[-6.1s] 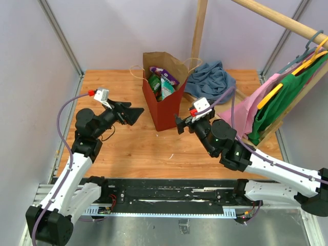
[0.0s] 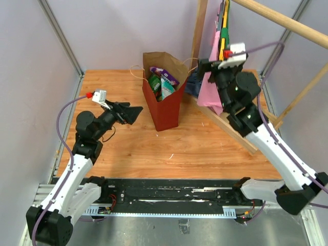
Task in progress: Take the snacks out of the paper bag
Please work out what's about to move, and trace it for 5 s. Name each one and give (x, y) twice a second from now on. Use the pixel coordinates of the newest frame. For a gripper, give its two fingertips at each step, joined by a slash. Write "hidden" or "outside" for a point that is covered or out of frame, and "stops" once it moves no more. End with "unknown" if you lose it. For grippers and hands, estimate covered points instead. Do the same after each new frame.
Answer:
red paper bag: (164, 91) (164, 91) (164, 91) (164, 91) (164, 91) (159, 93) (153, 94) (146, 96) (136, 97) (124, 104) (120, 113)
teal Fox's candy packet: (167, 91) (167, 91) (167, 91) (167, 91) (167, 91) (161, 93) (154, 96) (146, 98) hidden hidden hidden
purple snack packet: (165, 76) (165, 76) (165, 76) (165, 76) (165, 76) (159, 77) (150, 79) (142, 81) hidden hidden hidden
green shirt on yellow hanger: (229, 59) (228, 66) stops
blue cloth: (201, 84) hidden hidden hidden hidden hidden hidden (192, 85) stops
robot's left gripper: (130, 103)/(142, 106) (128, 105)/(140, 106) (133, 116)/(143, 113) (135, 117)/(144, 114) (134, 116)/(144, 114) (131, 119)/(142, 115) (129, 126)/(140, 120) (115, 116)/(125, 107) (77, 97)/(91, 88) (65, 103)/(82, 92) (56, 103)/(75, 91)
robot's right gripper: (199, 58)/(223, 55) (171, 83)/(191, 71) (159, 88)/(177, 76) (178, 76)/(194, 75) (182, 79)/(192, 79) (185, 80)/(185, 80) (171, 80)/(171, 80) (151, 89)/(151, 89) (133, 92)/(133, 92) (112, 103)/(112, 103) (103, 148)/(112, 133)

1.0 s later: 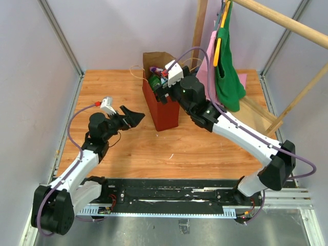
red paper bag: (164, 91) (164, 91) (164, 91) (159, 93) (153, 94) (146, 96) (136, 97) (124, 104) (120, 113) (118, 117) (118, 117)
teal Fox's candy packet: (167, 91) (167, 91) (167, 91) (161, 93) (154, 96) (146, 98) hidden hidden hidden (94, 151) (94, 151)
purple snack packet: (165, 76) (165, 76) (165, 76) (159, 77) (150, 79) (142, 81) hidden hidden hidden (95, 126) (95, 126)
robot's left gripper: (133, 116)/(144, 114) (135, 117)/(144, 114) (134, 116)/(144, 114) (131, 119)/(142, 115) (129, 126)/(140, 120) (114, 114)/(124, 106) (76, 97)/(91, 87) (64, 103)/(82, 92) (56, 103)/(75, 91) (65, 101)/(84, 91) (77, 103)/(95, 95)
robot's right gripper: (160, 88)/(177, 76) (177, 76)/(194, 75) (182, 79)/(192, 79) (185, 80)/(185, 80) (170, 81)/(170, 81) (151, 89)/(151, 89) (133, 92)/(133, 92) (111, 104)/(111, 104) (104, 149)/(113, 134) (122, 120)/(137, 109) (143, 118)/(154, 123)

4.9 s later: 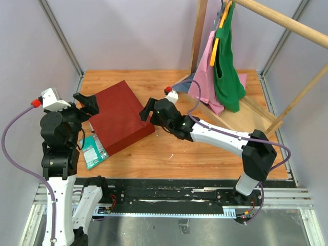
red paper bag: (118, 117) (118, 117) (118, 117) (120, 108) (121, 100) stops
teal Fox's candy packet: (94, 151) (94, 151) (95, 151) (96, 151) (96, 151) (96, 151) (96, 151) (96, 151) (96, 151) (102, 149) (109, 148)
purple snack packet: (95, 126) (95, 126) (95, 126) (98, 123) (106, 120) stops
robot's left gripper: (75, 103)/(94, 94) (78, 104)/(96, 96) (78, 104)/(96, 97) (80, 103)/(98, 95) (88, 106)/(105, 99) (92, 108)/(108, 101) (96, 109)/(111, 102) (94, 108)/(110, 102) (86, 107)/(104, 101) (94, 106)/(110, 101) (94, 106)/(110, 102)
robot's right gripper: (141, 113)/(154, 116) (144, 123)/(153, 129) (147, 123)/(147, 123) (150, 104)/(151, 104) (149, 78)/(152, 79) (148, 78)/(160, 80) (129, 145)/(141, 139) (112, 152)/(121, 149) (106, 158)/(115, 156) (94, 161)/(100, 160) (103, 162)/(103, 162)

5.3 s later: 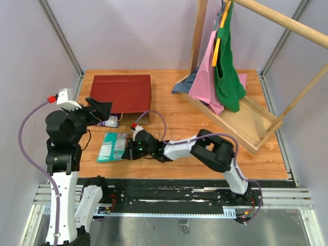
teal Fox's candy packet: (113, 147) (164, 144) (215, 156) (225, 159) (225, 160) (223, 156) (220, 152) stops
robot's left gripper: (95, 106)/(111, 101) (105, 115)/(119, 109) (107, 115)/(122, 110) (107, 118)/(122, 113) (109, 119)/(124, 115) (110, 121)/(125, 116) (107, 120)/(122, 115) (98, 116)/(115, 110) (90, 117)/(108, 111) stops
robot's right gripper: (122, 158)/(122, 158) (168, 145)/(168, 145) (209, 128)/(210, 128) (198, 131)/(212, 124) (222, 156)/(234, 158) (223, 155)/(233, 161) (204, 136)/(220, 140) (158, 107)/(171, 104) (140, 107)/(147, 105) (145, 106)/(151, 104) (146, 103)/(150, 103)

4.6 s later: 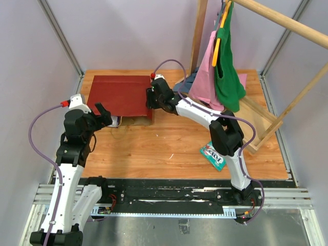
purple snack packet: (107, 120) (107, 120) (107, 120) (108, 120) (119, 117) (120, 117) stops
pink shirt on hanger: (210, 78) (210, 78) (210, 78) (210, 78) (212, 77) (216, 74) (221, 70) stops
blue cloth: (192, 85) (192, 85) (192, 85) (192, 85) (194, 82) (197, 82) (200, 82) (203, 80) stops
robot's left gripper: (91, 118)/(108, 112) (91, 119)/(109, 112) (91, 119)/(109, 113) (91, 119)/(109, 113) (95, 120)/(113, 114) (99, 119)/(116, 114) (91, 116)/(108, 108) (88, 114)/(104, 107) (117, 109)/(136, 110) (130, 105)/(145, 114) (133, 106)/(142, 112)
robot's right gripper: (147, 105)/(153, 104) (143, 103)/(151, 103) (144, 105)/(147, 105) (146, 102)/(146, 102) (151, 89)/(151, 89) (153, 79)/(163, 80) (160, 78)/(171, 75) (164, 94)/(174, 91) (163, 95)/(173, 91) stops

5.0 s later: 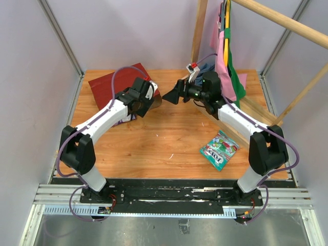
purple snack packet: (122, 116) (122, 116) (122, 116) (122, 116) (121, 116) (133, 118) (153, 121) (186, 128) (194, 131) (193, 132) (193, 135)
pink shirt on hanger: (224, 70) (222, 72) (213, 77) stops
blue cloth: (203, 78) (202, 78) (195, 82) stops
robot's left gripper: (133, 106)/(142, 112) (137, 103)/(137, 103) (134, 93)/(134, 93) (136, 91)/(136, 91) (136, 86)/(136, 86) (136, 86)/(136, 86) (127, 91)/(127, 91) (132, 93)/(132, 93) stops
robot's right gripper: (163, 97)/(172, 93) (157, 97)/(166, 94) (140, 119)/(152, 116) (129, 119)/(140, 117) (128, 119)/(135, 118) (136, 121)/(136, 121) (156, 116)/(156, 116) (193, 119)/(193, 119) (194, 124)/(194, 124) (195, 124)/(195, 124) (197, 127)/(197, 127)

